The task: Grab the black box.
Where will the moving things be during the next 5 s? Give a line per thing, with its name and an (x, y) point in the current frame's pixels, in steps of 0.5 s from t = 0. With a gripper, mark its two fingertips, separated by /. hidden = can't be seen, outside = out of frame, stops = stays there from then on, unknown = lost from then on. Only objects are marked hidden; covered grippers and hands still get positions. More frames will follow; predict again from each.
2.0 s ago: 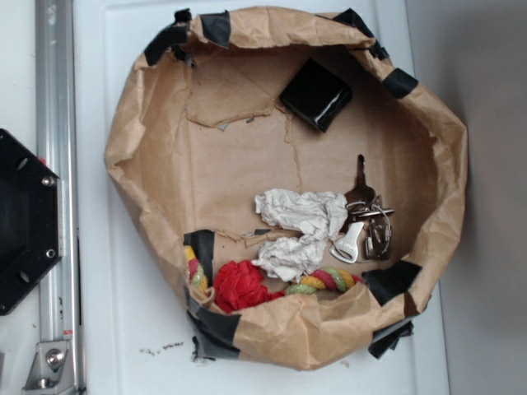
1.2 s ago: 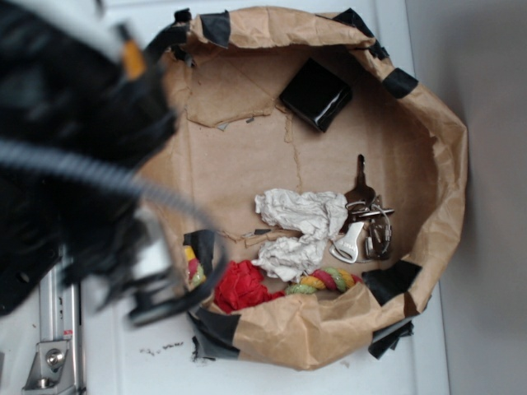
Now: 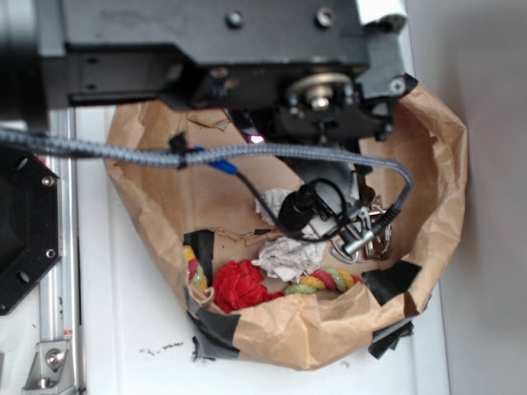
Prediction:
black robot gripper: (243, 119)/(327, 189) (275, 108)/(336, 168) (272, 91)/(330, 142) (270, 84)/(328, 132) (278, 76)/(337, 120) (287, 72)/(348, 114) (290, 72)/(350, 111) (243, 116)/(301, 176) (222, 140)/(276, 210) (260, 112)/(308, 181) (282, 93)/(327, 159)

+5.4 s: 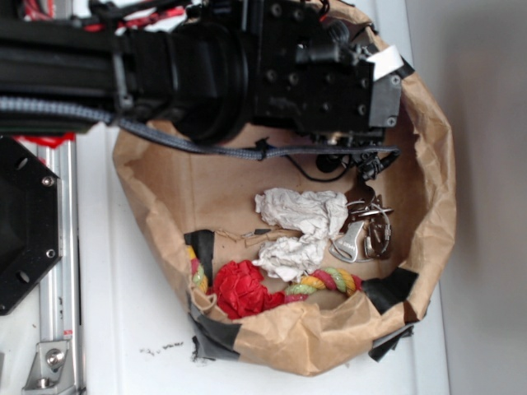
black robot gripper: (301, 78)/(342, 142) (287, 78)/(321, 144) (272, 81)/(305, 148) (280, 72)/(314, 138) (295, 62)/(328, 128) (289, 64)/(326, 130) (268, 99)/(306, 166) (285, 116)/(331, 187) (274, 114)/(332, 171) (265, 116)/(334, 156) (249, 99)/(325, 123)

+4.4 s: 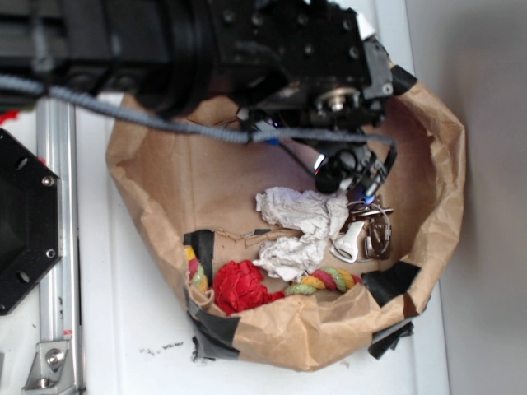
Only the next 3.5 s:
black robot gripper: (268, 119)/(336, 163) (253, 102)/(327, 130) (262, 97)/(336, 122) (271, 91)/(345, 115) (287, 82)/(356, 105) (293, 92)/(337, 110) (269, 132)/(307, 156) (226, 169)/(263, 199)

